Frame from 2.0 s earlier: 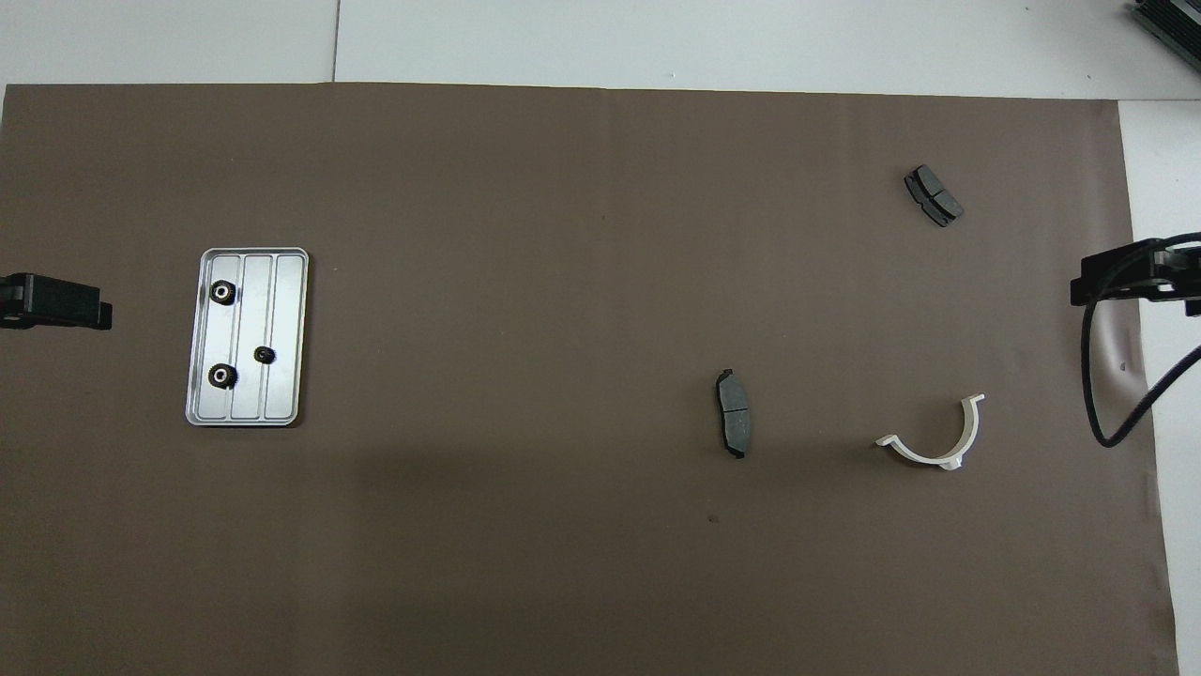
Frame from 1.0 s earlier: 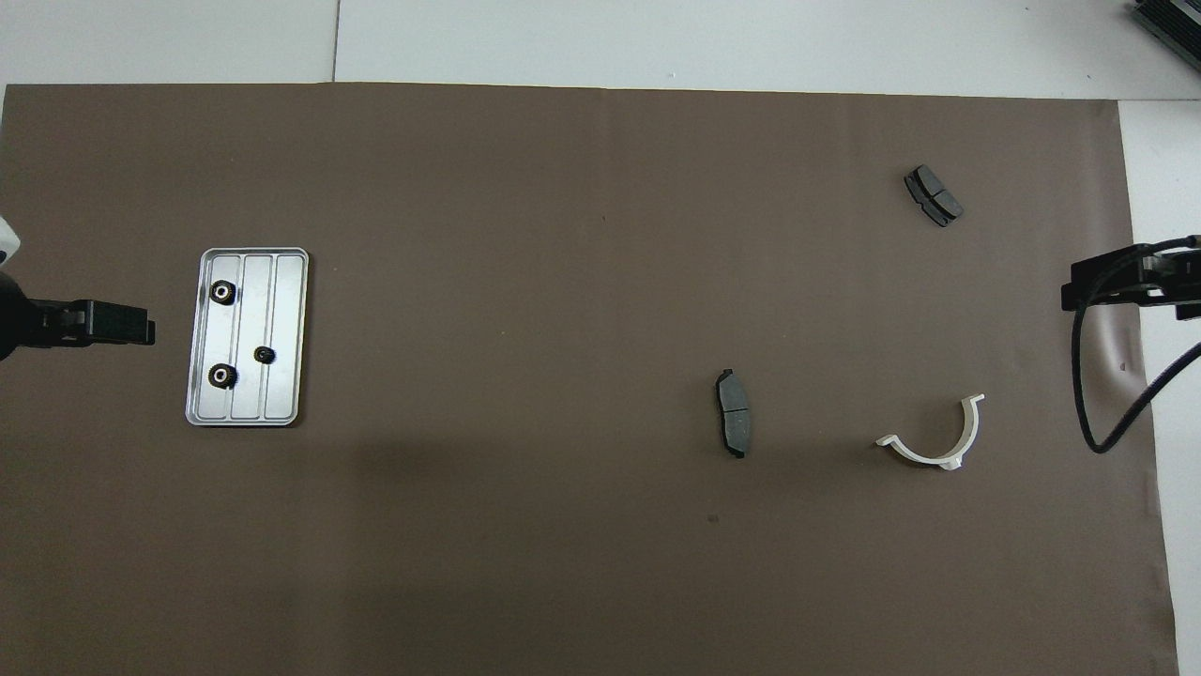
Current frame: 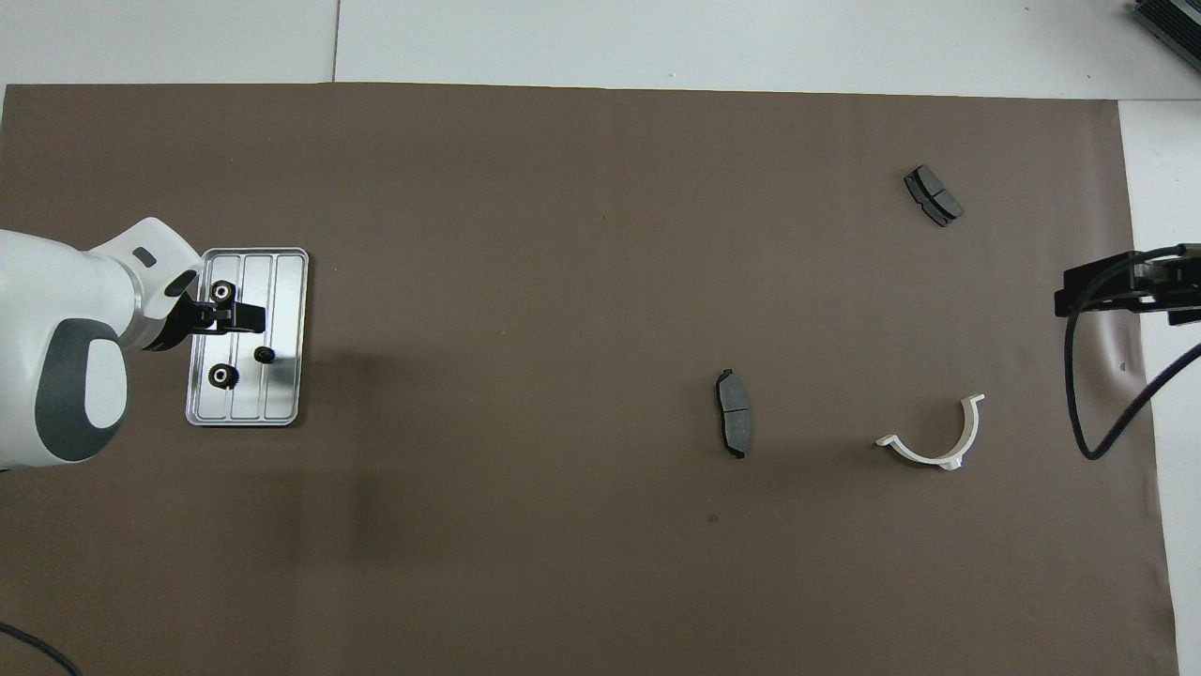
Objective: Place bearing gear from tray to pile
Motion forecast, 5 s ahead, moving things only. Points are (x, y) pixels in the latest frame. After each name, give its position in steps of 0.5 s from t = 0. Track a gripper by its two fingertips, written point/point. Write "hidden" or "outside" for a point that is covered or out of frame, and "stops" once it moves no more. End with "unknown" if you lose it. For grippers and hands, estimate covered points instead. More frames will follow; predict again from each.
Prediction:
small black bearing gear: (265, 355) (265, 355) (265, 355) (265, 354) (268, 351) (320, 315) (462, 308) hidden hidden hidden (606, 257)
robot's left gripper: (256, 321)/(184, 325) (274, 327)/(212, 329) (279, 344)/(233, 346) (279, 348)/(243, 349) (267, 344)/(250, 344) (304, 309)/(287, 307) (446, 286)/(429, 281) (552, 235)/(536, 229) (609, 246)/(594, 240) (620, 260)/(585, 247) (562, 268)/(499, 250)
robot's right gripper: (1173, 311)/(1066, 303) (1168, 316)/(1062, 308) (1169, 316)/(1062, 308) (1169, 316)/(1062, 309) (1169, 317)/(1063, 309) (1169, 315)/(1062, 307) (1117, 286)/(1014, 280) (981, 254)/(895, 248) (923, 256)/(845, 249) (903, 260)/(826, 254) (836, 260)/(761, 254)

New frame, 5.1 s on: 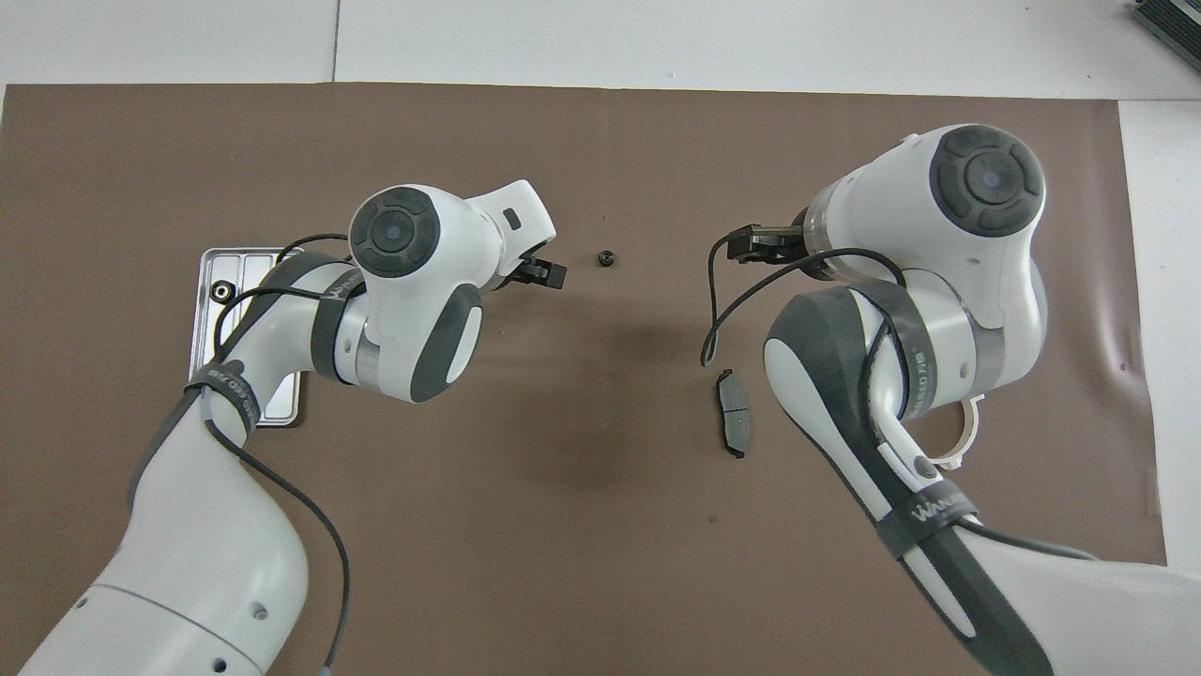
small black bearing gear: (606, 257) (606, 257) hidden hidden hidden hidden hidden hidden hidden hidden (835, 233)
black bearing gear with silver centre: hidden (221, 376) (221, 376) (221, 376) (221, 376) (221, 376) (221, 376) (221, 376) (221, 376) (222, 375) (245, 351)
robot's left gripper: (545, 270)/(482, 254) (365, 292)/(292, 286) (252, 307)/(174, 310) (234, 332)/(159, 339) (239, 354)/(168, 363) (232, 355)/(162, 366) (235, 359)/(180, 368) (239, 362)/(190, 370) (239, 360)/(193, 368) (233, 362)/(202, 367) (238, 340)/(213, 342)
robot's right gripper: (822, 259)/(747, 253) (701, 250)/(631, 246) (646, 242)/(582, 241) (631, 247)/(585, 250) (625, 254)/(592, 257) (616, 259)/(600, 260) (629, 244)/(613, 245) (785, 203)/(768, 204) (846, 214)/(830, 215) (855, 231)/(829, 231) (872, 212)/(806, 214)

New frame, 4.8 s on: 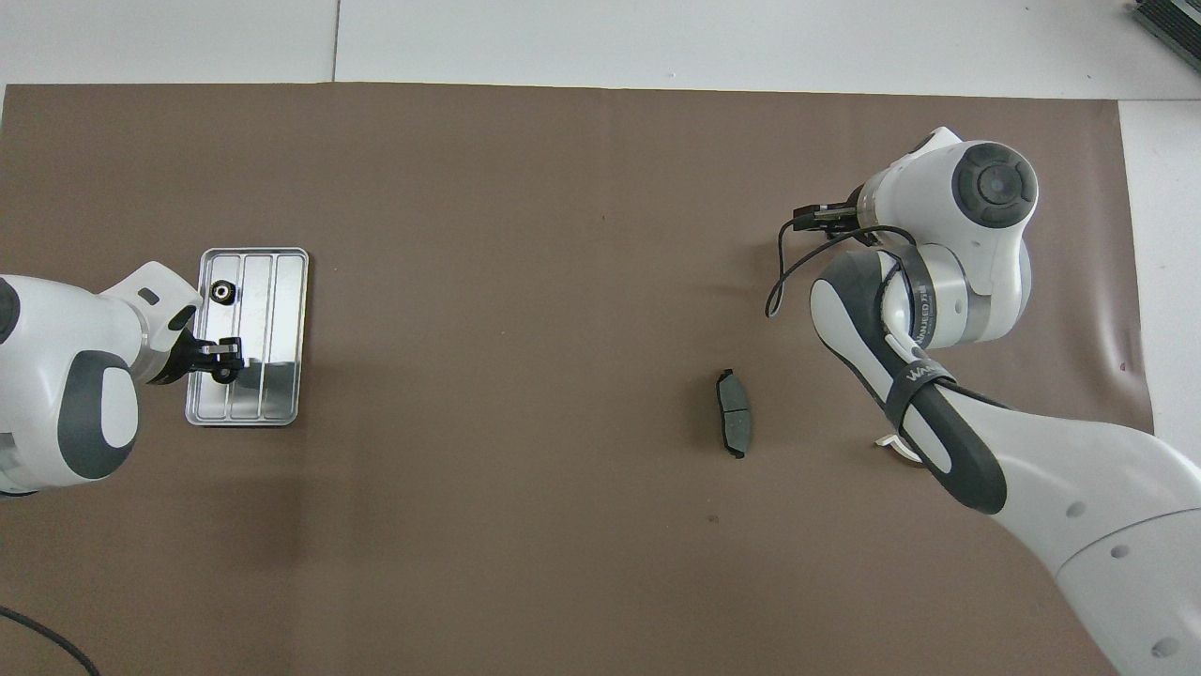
black bearing gear with silver centre: (225, 370) (289, 308) (448, 295) hidden hidden (574, 259) (574, 259) hidden hidden hidden hidden
robot's left gripper: (235, 358)/(210, 361) (302, 296)/(276, 295) (439, 277)/(415, 269) (534, 236)/(511, 228) (579, 243)/(553, 233) (571, 255)/(511, 234) (455, 259)/(390, 248) (321, 268)/(254, 270) (266, 270)/(200, 279) (242, 272)/(182, 284) (237, 281)/(195, 289)
robot's right gripper: (871, 218)/(809, 220) (887, 209)/(815, 210) (837, 239)/(760, 233) (823, 249)/(747, 242) (821, 249)/(746, 242) (815, 245)/(739, 239) (725, 248)/(654, 248) (612, 257)/(546, 258) (611, 254)/(550, 261) (594, 256)/(551, 261) (594, 256)/(556, 262)

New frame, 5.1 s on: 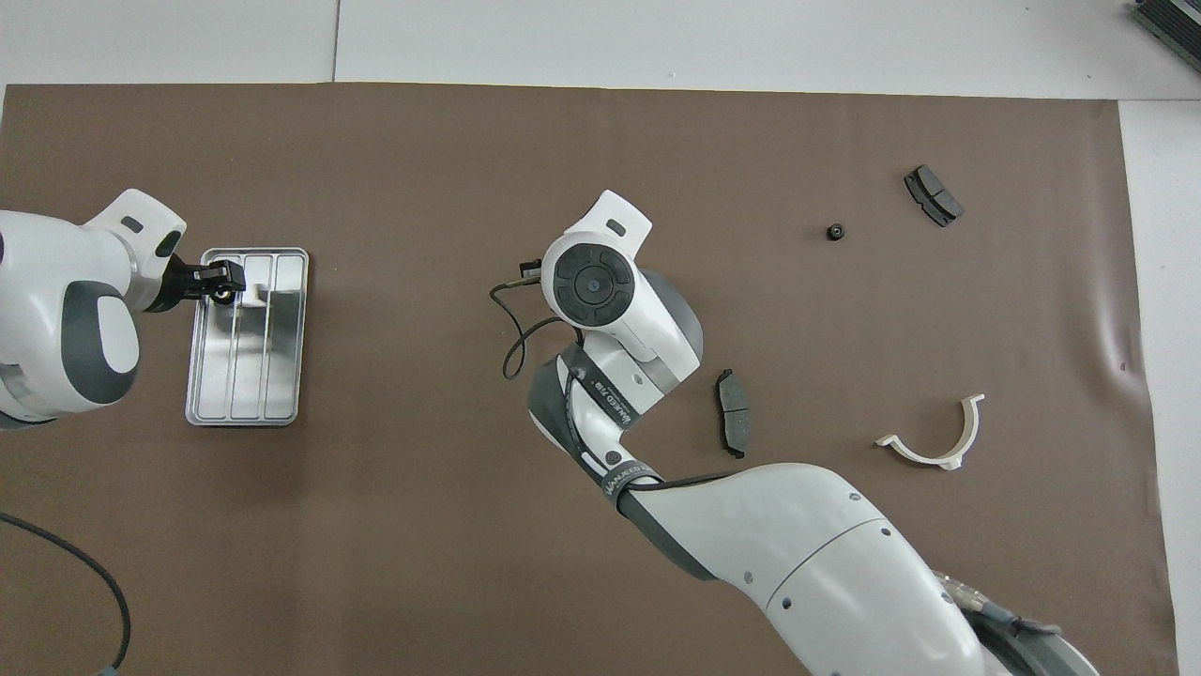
black bearing gear with silver centre: (223, 293) (223, 293) (223, 293) (223, 293) (223, 293) (232, 296) (300, 266) (420, 280) (545, 302) (543, 287) (542, 285)
robot's left gripper: (236, 280)/(195, 288) (235, 280)/(195, 288) (231, 280)/(196, 287) (232, 281)/(199, 286) (233, 283)/(201, 288) (234, 286)/(210, 289) (302, 258)/(277, 257) (456, 269)/(432, 261) (535, 278)/(512, 270) (556, 278)/(499, 259) (401, 264)/(330, 255)
robot's right gripper: (593, 256)/(557, 262) (588, 255)/(566, 259) (669, 207)/(643, 208) (853, 218)/(826, 222) (960, 267)/(935, 272) (947, 284)/(923, 288) (943, 288)/(911, 294) (940, 251)/(872, 258) (898, 220)/(825, 223) (873, 216)/(800, 218) (723, 226)/(652, 230)

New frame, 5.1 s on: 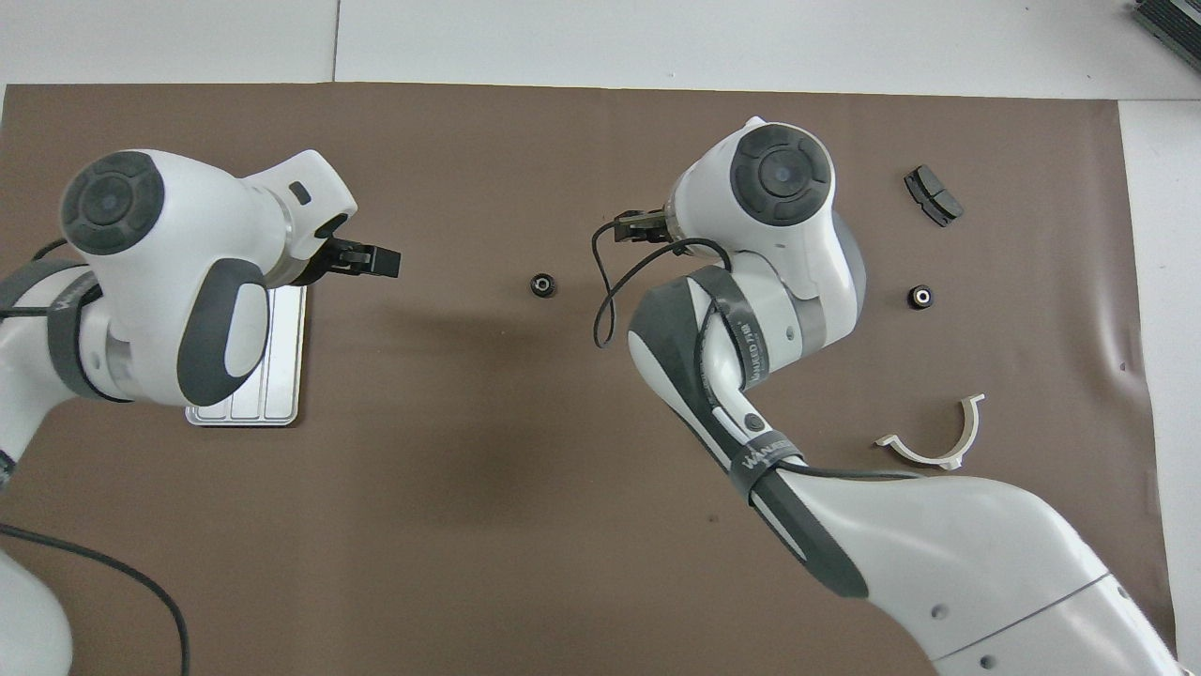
robot's left gripper: (377, 263)/(305, 254) (258, 275)/(178, 267) (133, 294)/(31, 285) (104, 327)/outside (111, 333)/(4, 324) (101, 333)/outside (88, 333)/outside (86, 330)/outside (81, 323)/outside (76, 309)/outside (66, 303)/outside
robot's right gripper: (701, 229)/(631, 233) (602, 248)/(536, 255) (571, 270)/(508, 284) (569, 273)/(514, 285) (558, 275)/(525, 282) (559, 276)/(526, 283) (559, 276)/(533, 282) (572, 271)/(549, 276) (718, 209)/(691, 212) (839, 280)/(813, 284) (869, 318)/(845, 321)

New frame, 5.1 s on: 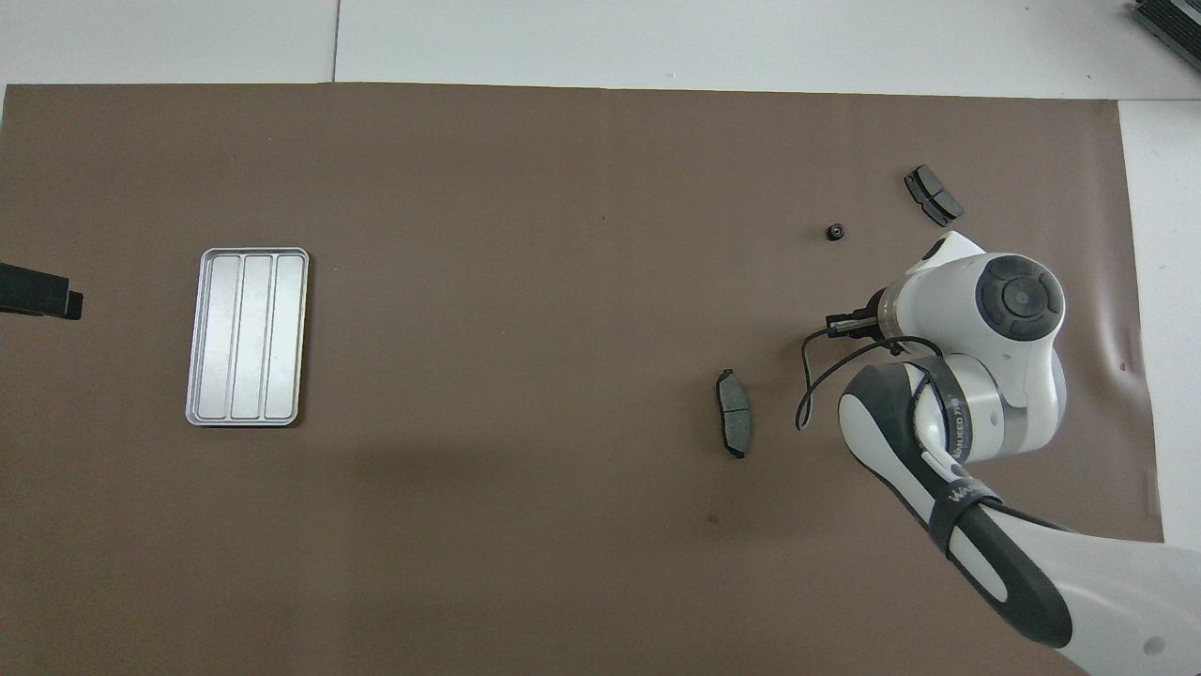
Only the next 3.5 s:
robot's right gripper: (868, 320)/(844, 324) (886, 317)/(826, 321) (935, 267)/(863, 266) (1064, 260)/(975, 252) (1147, 293)/(1044, 282) (1138, 306)/(1035, 297) (1144, 314)/(1039, 305) (1147, 313)/(1041, 304)

